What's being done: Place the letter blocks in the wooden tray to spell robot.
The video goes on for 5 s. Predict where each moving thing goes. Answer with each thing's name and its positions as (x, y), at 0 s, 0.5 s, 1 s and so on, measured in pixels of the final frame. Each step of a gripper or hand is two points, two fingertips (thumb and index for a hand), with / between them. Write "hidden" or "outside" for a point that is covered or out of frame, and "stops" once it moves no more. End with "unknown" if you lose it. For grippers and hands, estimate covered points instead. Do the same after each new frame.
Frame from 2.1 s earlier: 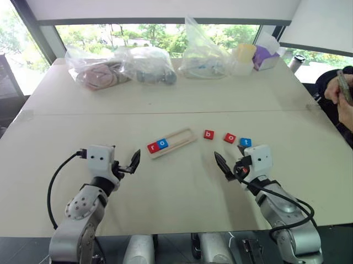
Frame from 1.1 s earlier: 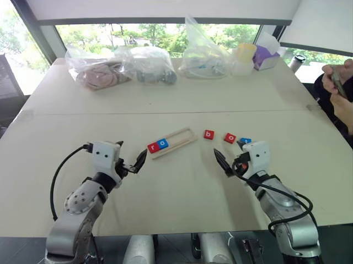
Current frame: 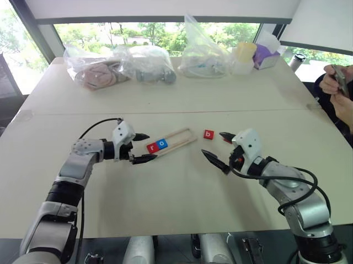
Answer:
wooden tray: (172, 143) (173, 142) (172, 143) (175, 151) (191, 174) (199, 171) (201, 163) (196, 163) (188, 163) stops
red letter r block: (153, 147) (154, 147) (154, 147) (156, 153) (169, 170) (177, 167) (180, 160) (175, 161) (168, 161) stops
blue letter o block: (162, 144) (163, 143) (163, 144) (165, 151) (180, 171) (188, 168) (191, 161) (186, 161) (178, 161) stops
red letter b block: (208, 135) (210, 135) (209, 135) (209, 135) (213, 136) (215, 135) (214, 135) (208, 135) (200, 134) stops
red letter o block: (229, 138) (231, 138) hidden hidden (234, 140) (235, 140) (234, 140) (229, 139) (221, 137) hidden hidden
smartphone: (340, 81) (342, 84) (341, 83) (342, 83) (348, 85) (347, 86) (346, 86) (340, 84) (328, 79) stops
left gripper: (150, 137)/(158, 156) (154, 138)/(162, 156) (154, 139)/(162, 157) (157, 146)/(163, 163) (173, 162)/(174, 183) (182, 159)/(181, 180) (183, 151)/(184, 172) (174, 151)/(176, 173) (149, 153)/(152, 176) (147, 151)/(154, 173) (152, 145)/(161, 167)
right gripper: (218, 133)/(201, 149) (219, 134)/(201, 150) (217, 133)/(198, 150) (218, 133)/(200, 149) (226, 132)/(207, 147) (228, 132)/(208, 147) (227, 132)/(207, 147) (226, 131)/(206, 145) (220, 127)/(201, 141) (213, 126)/(195, 135) (206, 128)/(192, 134)
hand on the left: (340, 71)/(328, 68) (340, 73)/(330, 73) (340, 75)/(331, 79) (341, 76)/(333, 82) (347, 79)/(342, 85) (347, 80)/(341, 88) (346, 80)/(340, 88) (339, 76)/(334, 85) (329, 70)/(322, 80) stops
hand on the right: (350, 99)/(333, 94) (351, 100)/(336, 92) (351, 101)/(338, 95) (351, 102)/(338, 97) (352, 103)/(345, 100) (352, 104)/(344, 102) (352, 104)/(343, 102) (350, 103)/(336, 100) (341, 93)/(325, 94) stops

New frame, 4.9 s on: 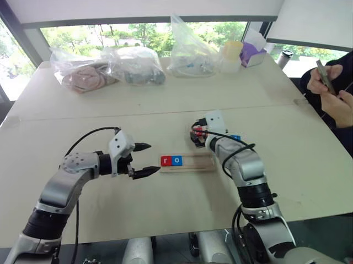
red letter b block: (199, 133) (202, 133) (205, 134) (240, 167) (237, 162) (237, 163) (237, 163) (237, 163) (224, 156) (194, 160) (192, 160)
smartphone: (326, 78) (328, 79) (329, 80) (329, 81) (332, 82) (334, 82) (333, 82) (332, 82) (333, 79) (333, 81) (335, 82)
left gripper: (152, 146)/(161, 167) (153, 144)/(162, 166) (154, 142)/(164, 164) (161, 142)/(168, 164) (165, 143)/(172, 166) (163, 146)/(171, 168) (162, 148)/(170, 171) (160, 148)/(168, 173) (159, 151)/(167, 177) (158, 156)/(165, 182) (158, 154)/(166, 180)
right gripper: (205, 128)/(191, 134) (207, 131)/(195, 136) (209, 134)/(200, 137) (245, 164)/(234, 168) (242, 159)/(230, 164) (240, 156)/(225, 169) (237, 155)/(230, 174) (235, 155)/(235, 178) (222, 150)/(222, 161) (192, 153)/(192, 166) (191, 153)/(191, 164)
hand on the left: (328, 69)/(320, 79) (329, 70)/(321, 79) (331, 72)/(322, 79) (331, 73)/(322, 80) (334, 73)/(325, 81) (335, 74)/(326, 81) (334, 73)/(326, 81) (334, 73)/(325, 81) (336, 74)/(322, 79) (335, 71)/(327, 81) (336, 71)/(328, 82)
hand on the right: (340, 92)/(323, 93) (342, 93)/(325, 93) (345, 94)/(327, 92) (344, 95)/(327, 94) (347, 96)/(330, 96) (348, 97)/(331, 96) (348, 96)/(331, 96) (347, 96)/(330, 96) (350, 93)/(328, 88) (349, 96)/(332, 95) (350, 97)/(333, 96)

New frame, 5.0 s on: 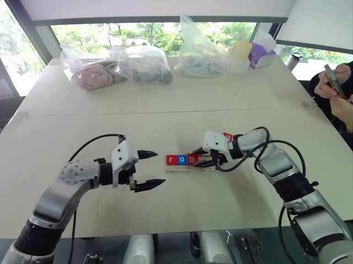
red letter o block: (227, 137) (228, 137) (227, 137) (226, 137) (227, 137) (227, 138) (234, 145) (244, 160) (245, 162) stops
left gripper: (158, 154)/(166, 180) (159, 151)/(167, 177) (161, 151)/(169, 177) (163, 152)/(171, 177) (164, 149)/(172, 174) (165, 148)/(173, 174) (167, 148)/(175, 173) (168, 148)/(176, 174) (169, 148)/(176, 174) (168, 149)/(175, 175) (161, 146)/(168, 172)
right gripper: (191, 153)/(191, 164) (191, 150)/(194, 168) (207, 138)/(202, 156) (227, 128)/(212, 136) (232, 133)/(215, 137) (232, 136)/(221, 139) (239, 142)/(227, 145) (250, 155)/(235, 158) (250, 153)/(239, 164) (249, 149)/(242, 169) (242, 156)/(238, 175)

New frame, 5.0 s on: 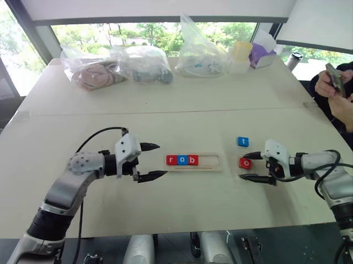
red letter o block: (245, 163) (227, 157) (208, 160) (206, 158) (204, 159) stops
left gripper: (161, 146)/(168, 172) (158, 144)/(166, 169) (159, 148)/(168, 173) (158, 148)/(168, 173) (157, 149)/(168, 174) (157, 149)/(167, 174) (158, 148)/(169, 173) (160, 147)/(170, 172) (162, 147)/(172, 172) (165, 146)/(174, 171) (165, 146)/(175, 171)
right gripper: (242, 156)/(238, 175) (225, 150)/(225, 163) (205, 153)/(207, 167) (203, 152)/(205, 165) (201, 153)/(202, 165) (201, 151)/(204, 169) (200, 145)/(203, 170) (201, 142)/(201, 166) (236, 118)/(221, 135) (242, 132)/(225, 140) (246, 139)/(234, 143)

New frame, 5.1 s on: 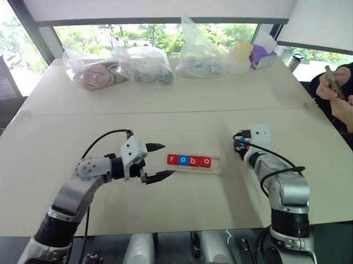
blue letter t block: (242, 142) (252, 167) (253, 173) (254, 173) (247, 169) (234, 163) (218, 162) stops
right gripper: (247, 140)/(236, 144) (257, 164)/(244, 166) (253, 157)/(238, 171) (251, 155)/(245, 177) (246, 158)/(245, 175) (233, 158)/(233, 169) (216, 156)/(218, 168) (217, 156)/(218, 169) (216, 156)/(217, 169) (214, 155)/(215, 168) (216, 151)/(217, 169)

